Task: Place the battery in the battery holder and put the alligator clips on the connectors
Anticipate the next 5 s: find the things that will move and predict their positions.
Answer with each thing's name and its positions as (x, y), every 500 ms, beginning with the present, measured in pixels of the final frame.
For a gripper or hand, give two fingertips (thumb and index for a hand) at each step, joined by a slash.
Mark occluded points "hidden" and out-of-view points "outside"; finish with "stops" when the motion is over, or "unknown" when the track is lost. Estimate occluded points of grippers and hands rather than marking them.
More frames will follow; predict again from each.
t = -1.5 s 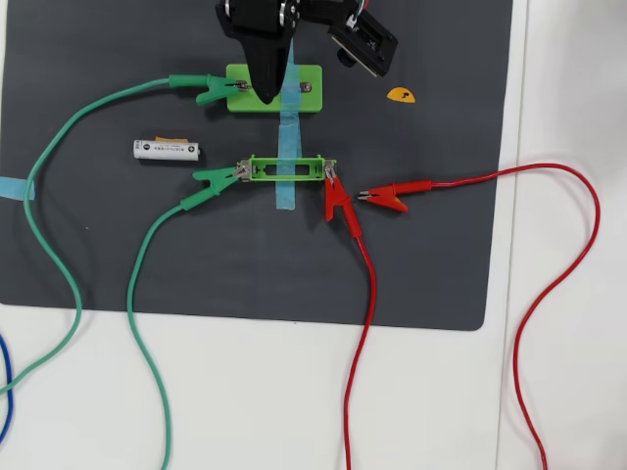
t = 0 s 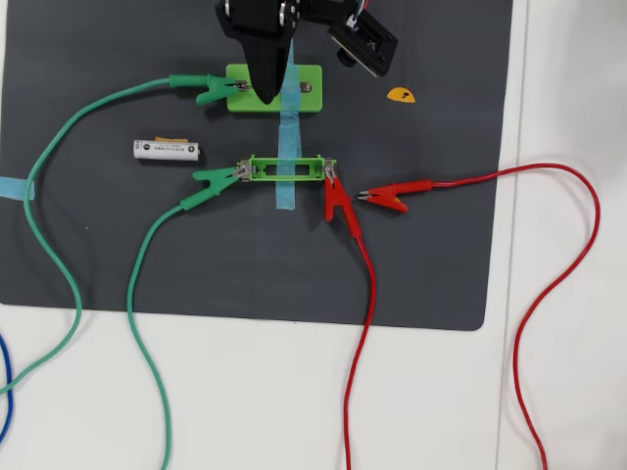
black robot gripper: (267, 99)/(266, 103) (271, 99)/(270, 103) (281, 101)/(280, 106) (255, 107)/(253, 118) (175, 122)/(165, 153) (148, 131)/(136, 171) (155, 134)/(144, 178) (161, 136)/(150, 175) (165, 138)/(156, 173) (167, 139)/(159, 171) (169, 140)/(162, 167)
human hand: outside outside outside outside (625, 113)/(625, 144) (625, 121)/(625, 157) (625, 134)/(623, 179) (625, 145)/(617, 187) (623, 152)/(614, 193) (621, 157)/(612, 198) (617, 161)/(607, 203)

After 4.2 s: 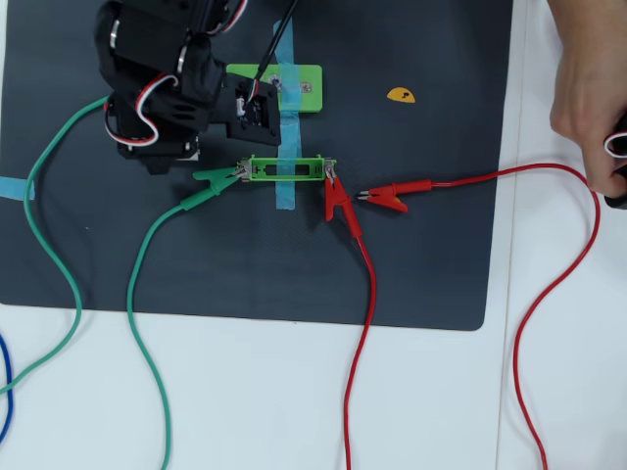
white AA battery: (167, 150) hidden hidden hidden hidden hidden (218, 132) (296, 132) (304, 143) (297, 154) hidden
black robot gripper: (167, 138)/(158, 173) (168, 139)/(161, 169) (169, 141)/(163, 165) (173, 141)/(168, 160) (183, 135)/(179, 154) (194, 128)/(190, 148) (218, 123)/(215, 143) (297, 123)/(294, 143) (305, 134)/(302, 154) (296, 146)/(293, 166) (291, 151)/(287, 171)
human hand: (623, 155)/(614, 196) (619, 159)/(610, 200) (615, 162)/(605, 204) (612, 165)/(602, 208) outside outside outside outside outside outside outside

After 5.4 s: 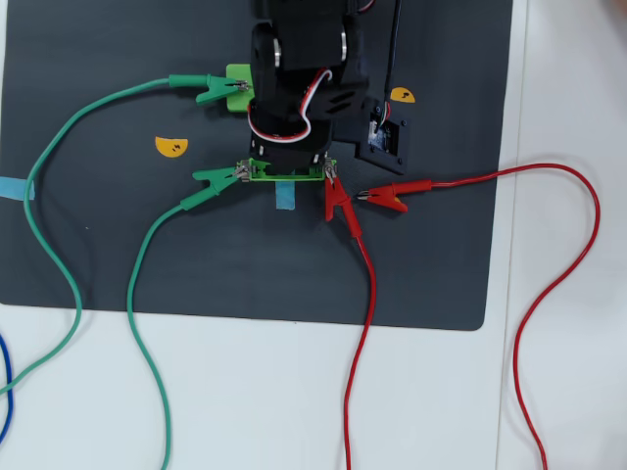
black robot gripper: (289, 152)/(285, 171) (290, 158)/(287, 177) (289, 159)/(286, 178) (287, 159)/(284, 178) (287, 160)/(284, 179) (287, 160)/(284, 179) (291, 159)/(289, 180) (297, 155)/(296, 190) (297, 154)/(297, 184) (292, 159)/(289, 169) (290, 167)/(287, 176)

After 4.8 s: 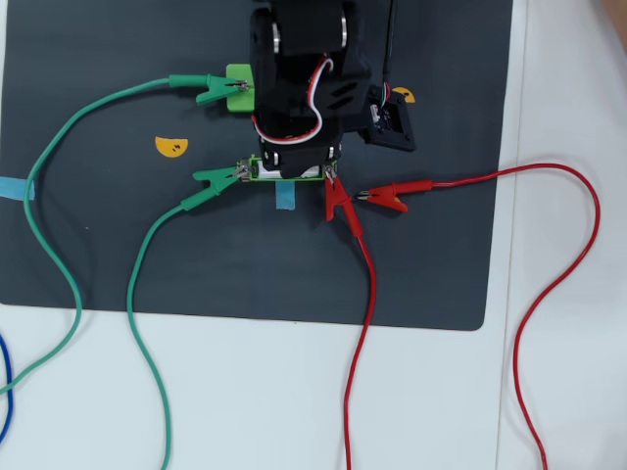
black robot gripper: (293, 166)/(290, 175) (285, 169)/(283, 178) (280, 170)/(278, 179) (281, 170)/(279, 178) (325, 145)/(324, 153) (384, 118)/(385, 125) (391, 148)/(391, 156) (408, 166)/(413, 195) (413, 173)/(421, 214) (407, 177)/(414, 218) (402, 181)/(408, 223)

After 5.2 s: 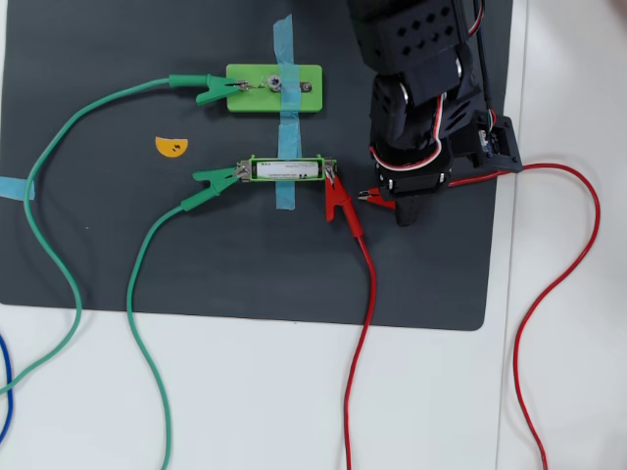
black robot gripper: (400, 182)/(406, 225) (399, 183)/(405, 226) (399, 184)/(404, 227) (401, 185)/(409, 232) (400, 184)/(407, 230) (399, 182)/(405, 224) (399, 180)/(405, 215) (399, 178)/(405, 206) stops

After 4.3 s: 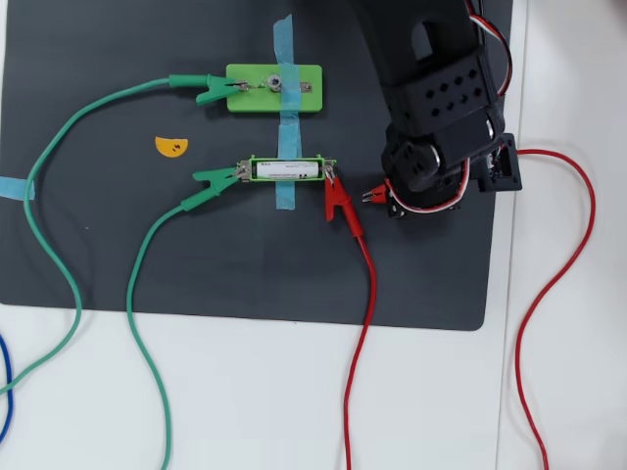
red alligator clip: (397, 190) (397, 190) (398, 191) (398, 188) (398, 188) (398, 188) (398, 188) (400, 179) (400, 178) (408, 164) (380, 154)
black robot gripper: (399, 178)/(405, 205) (398, 177)/(405, 208) (398, 175)/(406, 211) (399, 177)/(406, 211) (398, 178)/(403, 216) (398, 178)/(404, 219) (401, 175)/(406, 216) (403, 171)/(407, 192) (403, 170)/(407, 189) (410, 156)/(413, 173) (384, 147)/(383, 165)

